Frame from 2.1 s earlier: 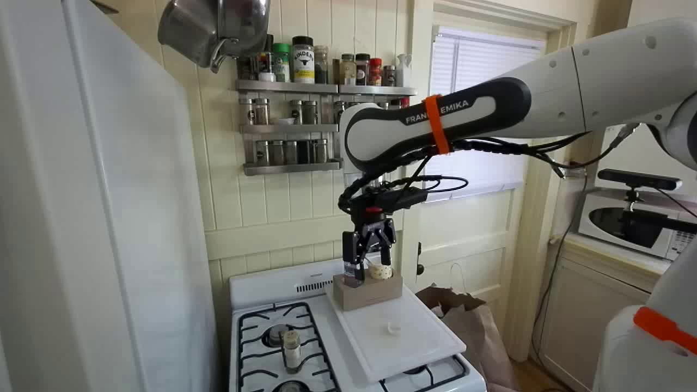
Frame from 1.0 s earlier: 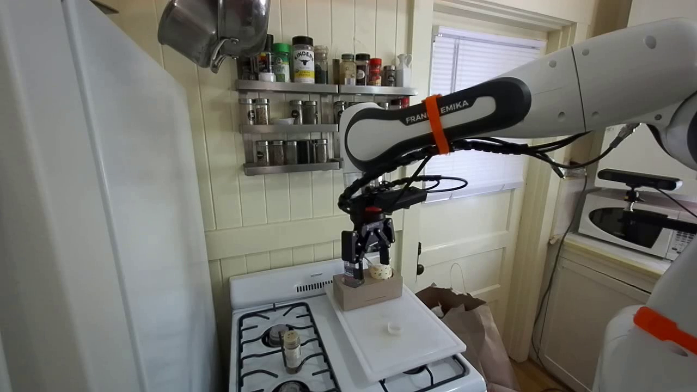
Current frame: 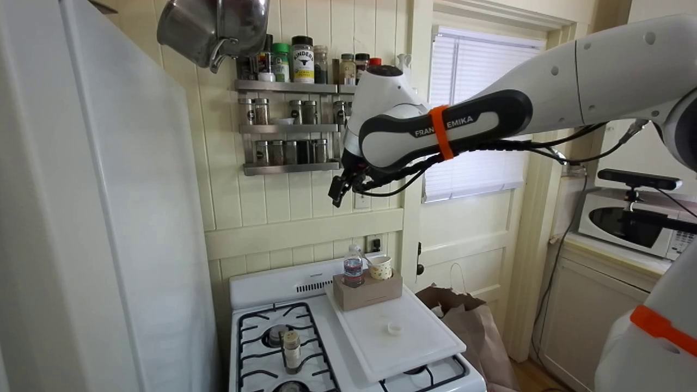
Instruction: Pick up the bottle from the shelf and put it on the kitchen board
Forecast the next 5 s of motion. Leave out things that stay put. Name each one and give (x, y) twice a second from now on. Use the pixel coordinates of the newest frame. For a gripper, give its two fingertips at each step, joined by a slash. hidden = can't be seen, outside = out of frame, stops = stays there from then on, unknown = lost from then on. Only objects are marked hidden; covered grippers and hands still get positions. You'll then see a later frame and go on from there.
gripper: (356, 189)/(337, 205) (354, 184)/(336, 201) (363, 140)/(339, 150) (367, 138)/(341, 143) (376, 138)/(349, 138) (352, 152)/(325, 153) (353, 154)/(326, 157) (360, 146)/(335, 154) (359, 146)/(334, 153) (352, 149)/(327, 152) (344, 147)/(319, 149)

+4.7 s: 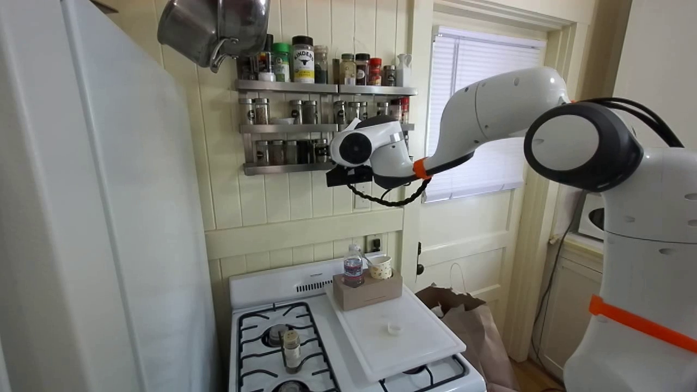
gripper: (348, 148)/(323, 151) (343, 149)/(318, 151) (335, 153)/(311, 154) (332, 153)/(309, 154) (324, 153)/(311, 154) (321, 146)/(308, 147) (322, 142)/(309, 144) (329, 140)/(316, 143) (323, 135)/(311, 140) (321, 135)/(310, 142) (327, 136)/(316, 144)

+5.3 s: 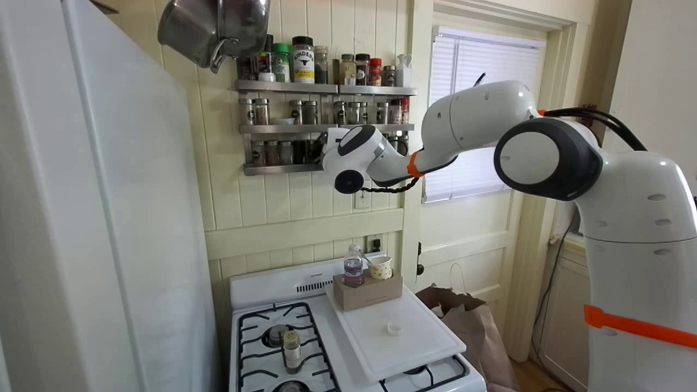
gripper: (328, 134)/(318, 143) (332, 134)/(323, 144) (335, 140)/(326, 150) (339, 138)/(330, 148) (344, 149)/(332, 157) (348, 177)/(333, 181) (393, 218)/(378, 222) (404, 227)/(389, 230) (413, 248)/(399, 250) (398, 264)/(385, 266) (377, 269)/(363, 269)

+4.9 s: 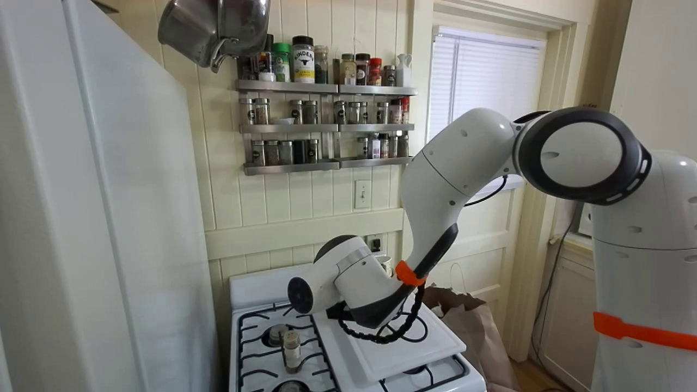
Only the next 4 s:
gripper: (381, 266)/(367, 266) (368, 280)/(353, 279) (375, 285)/(361, 284) (371, 292)/(358, 291) (371, 290)/(358, 289) (369, 294)/(356, 293) (370, 296)/(352, 294) (372, 294)/(347, 291) (368, 283)/(342, 279)

